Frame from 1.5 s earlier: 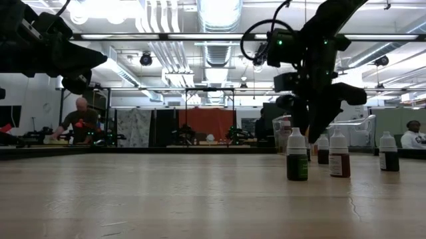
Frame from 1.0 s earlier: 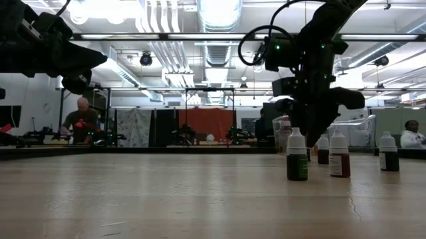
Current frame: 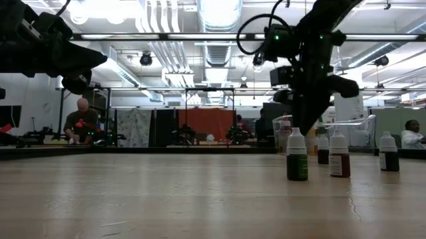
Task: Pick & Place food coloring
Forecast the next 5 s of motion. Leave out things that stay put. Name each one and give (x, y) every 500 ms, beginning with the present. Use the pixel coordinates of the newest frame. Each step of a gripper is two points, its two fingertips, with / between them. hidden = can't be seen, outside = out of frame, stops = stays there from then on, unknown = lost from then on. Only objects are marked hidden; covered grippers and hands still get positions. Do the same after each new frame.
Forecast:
small white-capped food coloring bottle: (302, 138) (304, 123) (305, 108) (310, 104) (311, 112) (307, 124) (308, 131) (308, 133) (316, 128) (327, 124) (331, 128)
right gripper: (299, 135)/(304, 135) (301, 120)/(305, 120) (303, 105)/(306, 105) (308, 101)/(311, 101) (309, 108)/(312, 108) (305, 121)/(308, 121) (307, 128)/(310, 128) (305, 130)/(310, 129) (313, 124)/(319, 123) (324, 120)/(330, 119) (328, 124)/(335, 123)

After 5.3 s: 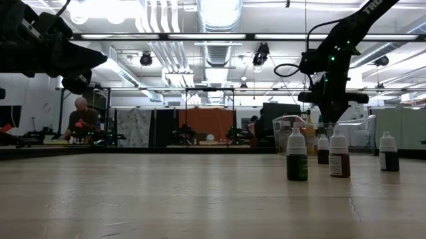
small white-capped food coloring bottle: (329, 133) (329, 138) (327, 143) (326, 145) hidden hidden hidden hidden hidden hidden hidden
right gripper: (326, 129)/(333, 128) (326, 134)/(332, 133) (324, 139)/(331, 138) (323, 140)/(329, 140) (322, 141)/(329, 140) (321, 141)/(328, 140) (320, 141)/(330, 140) (319, 141)/(331, 140) (318, 140)/(331, 140) (318, 138)/(330, 137) (313, 127)/(323, 127)

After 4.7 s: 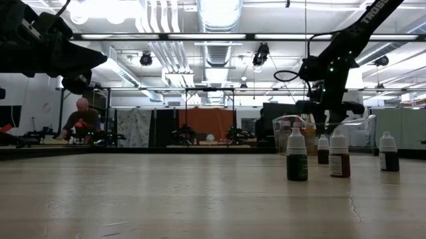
right gripper: (318, 137)/(329, 135) (310, 121)/(318, 122) (301, 105)/(307, 109) (292, 90)/(296, 96) (284, 81)/(296, 84) (275, 72)/(296, 73) (273, 75)/(296, 74) (279, 96)/(296, 94) (286, 117)/(297, 114) (286, 131)/(297, 128) (285, 142)/(297, 141)

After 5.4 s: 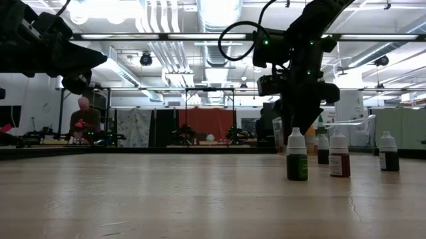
small dark food coloring bottle: hidden hidden (292, 141) (291, 124) (295, 109) (304, 107) (317, 108) (332, 112) (336, 121) (336, 132) hidden
right gripper: (286, 145)/(298, 145) (288, 145)/(295, 145) (288, 140)/(294, 140) (288, 120)/(292, 120) (292, 105)/(296, 105) (302, 103)/(306, 103) (314, 104)/(320, 104) (329, 108)/(336, 107) (333, 116)/(340, 116) (333, 127)/(340, 126) (334, 134)/(341, 134)

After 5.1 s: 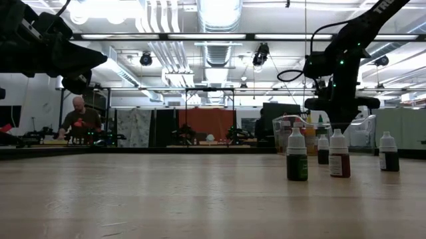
right gripper: (334, 135)/(341, 135) (333, 135)/(340, 135) (332, 137)/(339, 137) (329, 141)/(337, 141) (328, 139)/(338, 139) (325, 129)/(334, 129) (321, 118)/(330, 120) (316, 111)/(324, 113) (309, 106)/(314, 109) (300, 89)/(315, 89) (301, 64)/(329, 61)

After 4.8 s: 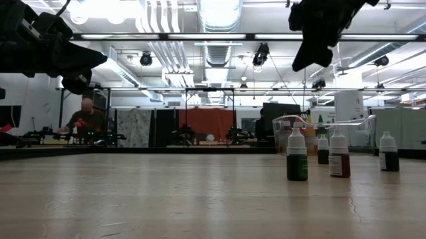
dark food coloring bottle with white cap: (324, 150) (324, 150) (324, 150) (324, 150) (324, 150) (324, 150) (324, 150) (324, 150) (323, 150) (316, 144) (292, 112)
right gripper: (294, 70)/(326, 66) (311, 54)/(333, 52) (311, 62)/(316, 63) (310, 84)/(313, 85) (315, 120)/(328, 116) (318, 139)/(331, 139) (316, 145)/(329, 146) (316, 145)/(328, 147) (317, 146)/(324, 148) (312, 140)/(317, 142) (289, 109)/(292, 111)

